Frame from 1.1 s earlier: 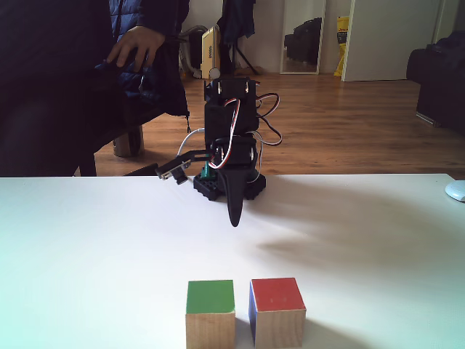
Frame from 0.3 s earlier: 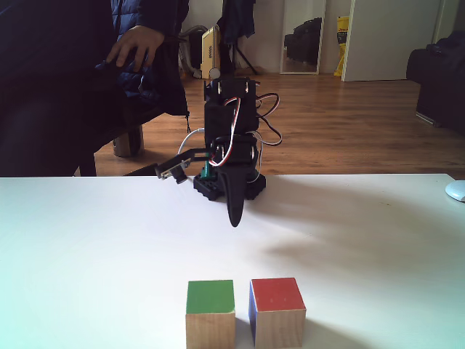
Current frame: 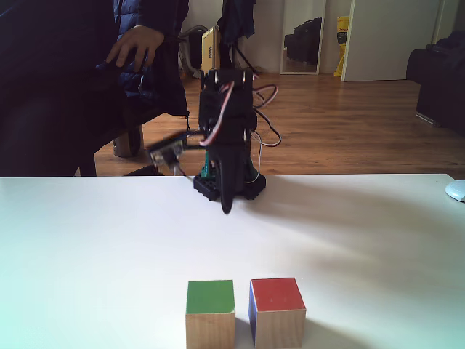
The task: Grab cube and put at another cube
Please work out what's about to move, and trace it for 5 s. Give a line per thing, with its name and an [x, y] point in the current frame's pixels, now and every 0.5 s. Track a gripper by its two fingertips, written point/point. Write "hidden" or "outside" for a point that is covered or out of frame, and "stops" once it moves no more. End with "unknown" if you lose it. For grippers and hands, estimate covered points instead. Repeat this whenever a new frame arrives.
green-topped wooden cube: [211, 315] [211, 315] [211, 315] [211, 315] [211, 315] [211, 317] [206, 309] [232, 262] [272, 234] [285, 245] [282, 257]
black robot gripper: [227, 213]/[227, 208] [235, 191]/[233, 194] [214, 253]/[214, 244] [195, 316]/[199, 294] [186, 348]/[194, 312] [210, 348]/[213, 315] [203, 337]/[206, 308] [231, 285]/[231, 263] [275, 254]/[270, 236] [289, 265]/[282, 246] [286, 279]/[279, 258]

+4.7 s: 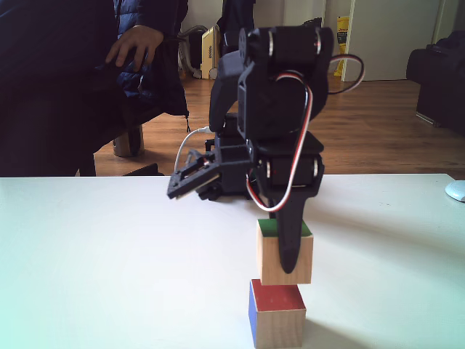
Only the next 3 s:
green-topped wooden cube: [285, 252] [281, 260] [277, 268] stops
black robot gripper: [288, 273]/[281, 253] [284, 282]/[278, 261] [280, 292]/[274, 270] [290, 298]/[281, 270] [296, 174]/[284, 171] [264, 193]/[258, 189] [232, 212]/[232, 207]

